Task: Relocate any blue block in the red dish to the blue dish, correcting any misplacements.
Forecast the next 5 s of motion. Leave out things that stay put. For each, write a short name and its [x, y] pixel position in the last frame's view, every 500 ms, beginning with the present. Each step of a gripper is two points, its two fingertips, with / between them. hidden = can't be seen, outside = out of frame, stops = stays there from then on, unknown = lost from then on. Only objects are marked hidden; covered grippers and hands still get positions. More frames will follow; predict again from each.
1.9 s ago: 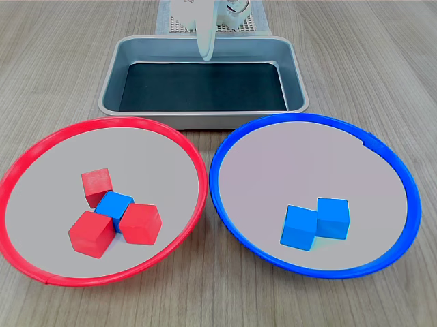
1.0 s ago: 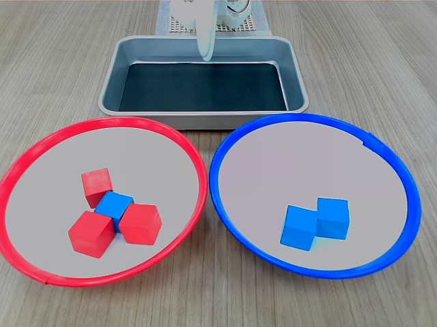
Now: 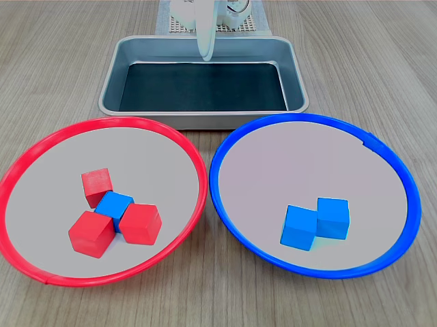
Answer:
red block: [92, 234] [92, 234] [92, 234] [92, 234] [92, 234] [92, 234] [92, 234] [89, 234] [79, 230] [73, 226] [72, 223]
white robot gripper: [204, 57]/[207, 61] [199, 40]/[203, 44] [182, 54]/[187, 58] [148, 115]/[153, 116] [114, 176]/[119, 174] [99, 210]/[109, 186] [101, 222]/[112, 189] [109, 230]/[119, 193] [102, 233]/[114, 194] [94, 233]/[108, 195] [83, 229]/[104, 189]

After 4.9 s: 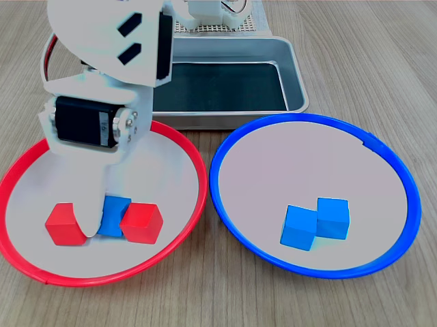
blue block: [113, 216] [93, 174] [221, 100] [242, 129] [263, 159] [284, 188] stops
red block: [68, 224] [90, 219] stops
white robot gripper: [89, 236]/[106, 196] [58, 198]/[94, 161] [204, 120]/[216, 93] [231, 150]/[239, 124] [257, 179]/[261, 156] [284, 209]/[284, 187] [243, 140]/[245, 123] [202, 54]/[204, 55] [206, 50]/[208, 54] [208, 57]/[210, 61] [208, 59]/[210, 63]

